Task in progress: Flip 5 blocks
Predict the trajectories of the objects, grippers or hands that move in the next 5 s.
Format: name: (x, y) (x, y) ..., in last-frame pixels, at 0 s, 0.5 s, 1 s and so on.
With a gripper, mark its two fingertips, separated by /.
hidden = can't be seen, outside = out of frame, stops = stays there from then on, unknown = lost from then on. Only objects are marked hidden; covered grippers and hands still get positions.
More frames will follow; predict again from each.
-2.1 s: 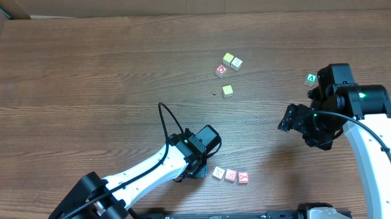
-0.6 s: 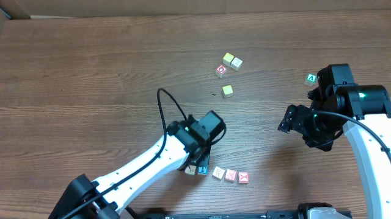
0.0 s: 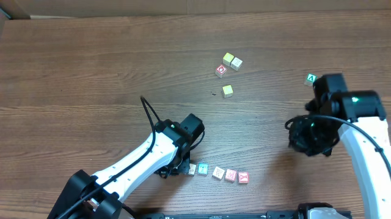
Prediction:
white block with hammer picture: (191, 169) (191, 169) (191, 169) (194, 169) (196, 169) (198, 170) (199, 170) (199, 170) hidden hidden hidden
robot's left gripper: (170, 171)/(170, 171) (176, 172)/(176, 172) (179, 169)/(180, 169) (184, 168)/(185, 168) (189, 165)/(190, 165) (188, 163)/(193, 164) (180, 179)/(180, 179) (194, 188)/(194, 188) (196, 187)/(196, 187) (197, 185)/(197, 185) (198, 182)/(198, 182)
robot's right gripper: (289, 148)/(293, 150) (268, 179)/(268, 179) (253, 179)/(253, 179) (248, 180)/(248, 180) (245, 178)/(245, 178) stops

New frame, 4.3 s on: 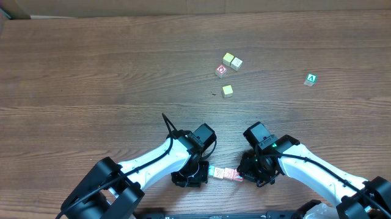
robot's left gripper: (197, 186)/(197, 186) (198, 183)/(198, 183) (198, 181)/(198, 181) (197, 180)/(197, 180) (196, 185)/(196, 185) (183, 175)/(183, 175) (179, 160)/(180, 160) (188, 164)/(188, 164) (192, 164)/(192, 164) (192, 163)/(192, 163) (194, 158)/(194, 158)

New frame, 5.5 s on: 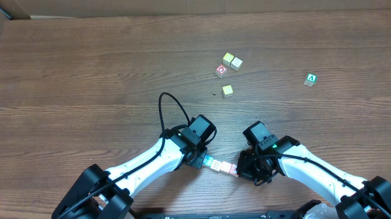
blue letter block: (208, 161) (208, 158) (208, 158) (207, 157) (206, 157) (205, 157) (206, 156) (205, 156) stops
white picture block: (216, 165) (216, 163) (216, 163) (215, 163) (213, 164) (213, 164) (213, 164) (211, 164) (209, 164) stops
pink picture block: (225, 168) (225, 166) (226, 166) (224, 167) (222, 169) (222, 169) (221, 169) (219, 171) (217, 171) stops
red letter block: (235, 172) (235, 170) (235, 170) (232, 172) (230, 174) (230, 175) (229, 176) (226, 178) (223, 179) (221, 179) (219, 180)
robot's left gripper: (193, 155)/(193, 155) (193, 151)/(193, 151) (194, 152)/(194, 152) (193, 151)/(193, 151) (192, 150)/(192, 150) (193, 149)/(193, 149) (194, 147)/(194, 147) (194, 145)/(194, 145) (194, 143)/(194, 143) stops
robot's right gripper: (240, 175)/(240, 175) (239, 175)/(239, 175) (239, 175)/(239, 175) (237, 177)/(237, 177) (235, 180)/(235, 180) (234, 181)/(234, 181) (233, 182)/(233, 182) (229, 186)/(229, 186) (226, 187)/(226, 187) (223, 188)/(223, 188) (222, 187)/(222, 187)

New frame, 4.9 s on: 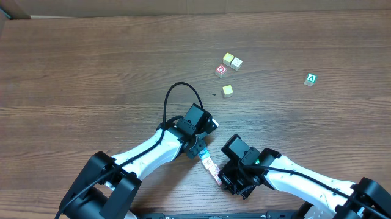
red letter block: (220, 179) (216, 180) (214, 180) (213, 180) stops
robot's left gripper: (195, 140)/(195, 141) (196, 139)/(196, 139) (195, 138)/(195, 138) (195, 137)/(196, 137) (196, 136)/(196, 136) (196, 136)/(196, 136) (196, 136)/(196, 136) (193, 134)/(193, 134) (175, 125)/(176, 125) (165, 89)/(165, 89) (141, 97)/(141, 97)
robot's right gripper: (223, 187)/(223, 188) (221, 187)/(221, 187) (217, 190)/(217, 190) (216, 189)/(216, 189) (214, 190)/(214, 190) (213, 190)/(213, 190) (213, 192)/(213, 192) (214, 198)/(214, 198) (233, 205)/(233, 205) (259, 158)/(262, 161) (281, 99)/(304, 123)

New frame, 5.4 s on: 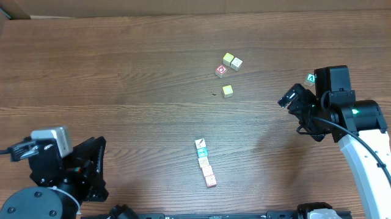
robot's left gripper: (90, 135)/(92, 135) (70, 138)/(112, 133) (68, 145)/(111, 142) (90, 114)/(132, 113) (124, 103)/(157, 110) (117, 122)/(148, 125) (113, 130)/(143, 129) stops
robot's right gripper: (283, 99)/(306, 123) (283, 99)/(306, 123) (283, 99)/(306, 123) (283, 100)/(306, 123) (283, 99)/(306, 123) (283, 99)/(306, 123) (283, 99)/(306, 123) (283, 99)/(306, 123) (283, 99)/(306, 123) (284, 99)/(306, 123) (315, 106)/(341, 133)

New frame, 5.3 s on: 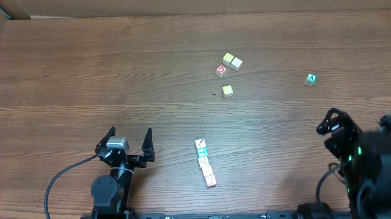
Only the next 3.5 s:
robot's right gripper: (331, 111)/(356, 137) (306, 124)/(332, 133) (283, 127)/(307, 131) (278, 129)/(302, 130) stops

